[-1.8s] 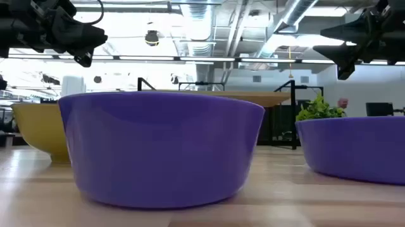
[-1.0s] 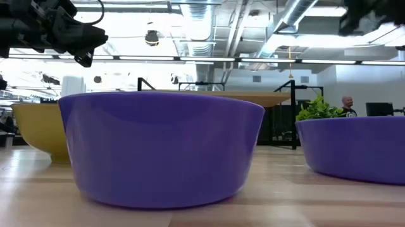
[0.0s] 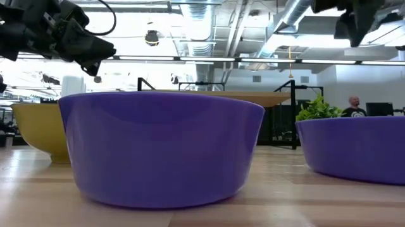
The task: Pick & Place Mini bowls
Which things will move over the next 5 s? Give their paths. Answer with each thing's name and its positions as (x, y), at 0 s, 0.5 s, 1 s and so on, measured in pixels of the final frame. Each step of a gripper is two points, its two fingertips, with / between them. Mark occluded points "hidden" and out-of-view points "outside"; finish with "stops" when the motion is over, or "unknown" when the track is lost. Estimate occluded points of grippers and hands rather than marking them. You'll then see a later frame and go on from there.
robot's right gripper: (362, 32)/(357, 47) (349, 48)/(345, 61) (352, 67)/(348, 78) (395, 71)/(376, 79) outside/(401, 84) outside/(393, 111) outside/(393, 120) outside outside/(398, 140) outside/(404, 134) outside

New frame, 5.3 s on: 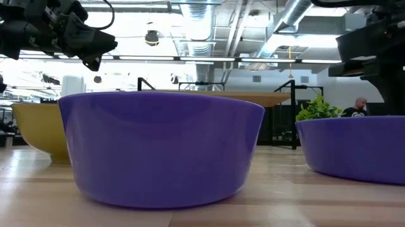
small yellow bowl: hidden (347, 127) (317, 89) (254, 33) (237, 30) (239, 33) (234, 34) (232, 40) (241, 58) (252, 79) (252, 81)
robot's left gripper: (117, 44)/(113, 39) (117, 43)/(113, 39) (117, 43)/(113, 39) (117, 43)/(113, 39) (117, 43)/(113, 39) (117, 42)/(113, 38) (117, 40)/(114, 35) (117, 38)/(114, 33) (118, 36)/(114, 31) (118, 33)/(115, 28) (118, 31)/(115, 26)
robot's right gripper: outside (379, 115)/(379, 115) (342, 74)/(342, 74) (271, 21)/(271, 21) (250, 31)/(250, 31) (251, 32)/(251, 32) (244, 30)/(244, 30) (240, 39)/(240, 39) (250, 58)/(250, 58) (254, 75)/(254, 75) (254, 78)/(254, 78)

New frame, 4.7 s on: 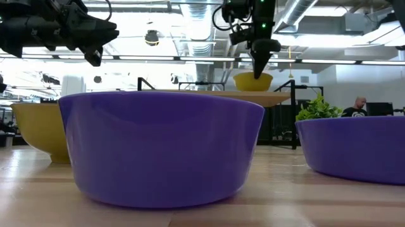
robot's right gripper: (255, 78)/(255, 78) (254, 78)/(254, 78) (250, 78)/(250, 78) (250, 78)/(249, 77) (250, 63)/(248, 62) (256, 37)/(256, 39) (255, 35)/(254, 37) (220, 21)/(224, 24) outside/(199, 2) outside outside/(240, 5)

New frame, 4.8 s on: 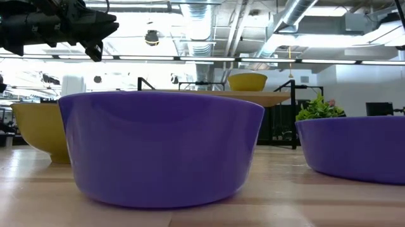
robot's right gripper: outside (232, 32)/(231, 41) (240, 87)/(234, 90) (211, 85)/(208, 87) (222, 105)/(217, 105) (212, 113)/(208, 113) (216, 127)/(213, 125) (213, 103)/(209, 103) (218, 122)/(213, 121) (217, 130)/(211, 128) (209, 129)/(206, 127)

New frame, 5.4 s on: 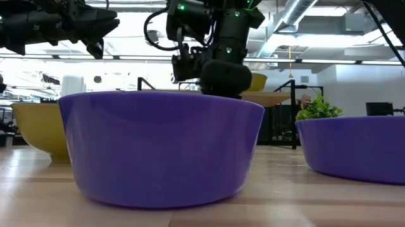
small yellow bowl: hidden hidden hidden hidden (206, 52) (218, 0) hidden hidden (258, 30) (258, 37) (250, 55)
robot's left gripper: (119, 21)/(116, 16) (119, 21)/(116, 16) (119, 21)/(116, 16) (119, 21)/(116, 16) (119, 21)/(116, 16) (121, 24)/(117, 19) (124, 31)/(120, 26) stops
robot's right gripper: (212, 138)/(211, 137) (210, 138)/(211, 138) (210, 135)/(210, 135) (209, 129)/(209, 129) (211, 40)/(211, 40) outside outside outside (251, 25)/(251, 25) (252, 30)/(252, 30) (243, 54)/(243, 54)

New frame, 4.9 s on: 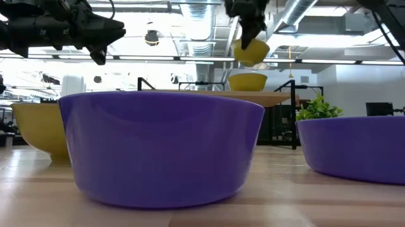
small yellow bowl: (251, 52) (246, 64) (243, 64) (244, 64) (245, 62) (247, 67) (250, 72) (252, 74) (251, 74) (250, 73) (249, 78)
robot's right gripper: (244, 50)/(244, 50) (239, 63)/(239, 63) (237, 63)/(237, 63) (237, 63)/(237, 63) (237, 61)/(237, 61) (240, 68)/(240, 68) (246, 76)/(246, 76) (245, 75)/(245, 76) (244, 75)/(246, 76) (239, 67)/(242, 68) (238, 58)/(240, 59)

